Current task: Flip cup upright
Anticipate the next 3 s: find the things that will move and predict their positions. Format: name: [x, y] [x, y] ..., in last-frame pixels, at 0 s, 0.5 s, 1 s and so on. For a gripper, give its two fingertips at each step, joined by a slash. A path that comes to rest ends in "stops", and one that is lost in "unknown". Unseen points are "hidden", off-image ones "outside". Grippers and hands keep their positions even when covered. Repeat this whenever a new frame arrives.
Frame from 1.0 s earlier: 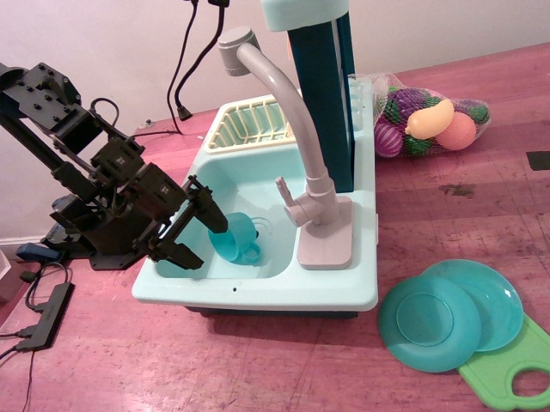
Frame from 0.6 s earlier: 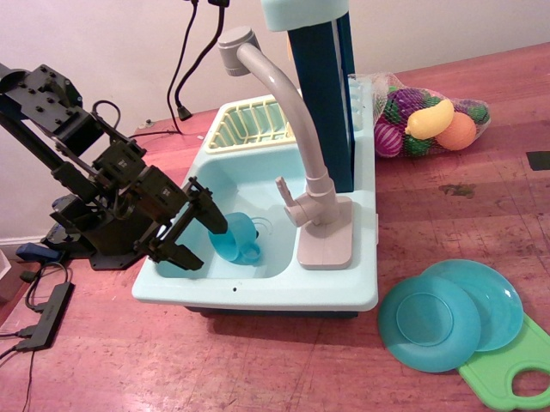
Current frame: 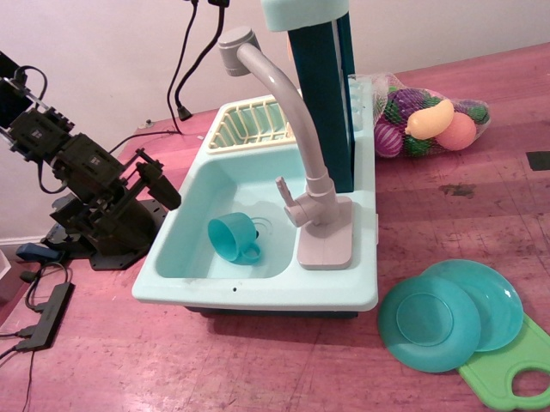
teal plastic cup: [234, 238] [234, 238] [234, 238] [226, 239] [216, 243] stops
black robot gripper: [177, 206]/[152, 239] [214, 206]/[194, 245] [246, 213]/[229, 250] [243, 212]/[231, 239] [230, 215]/[225, 227] [237, 184]/[222, 216] [235, 169]/[217, 203]

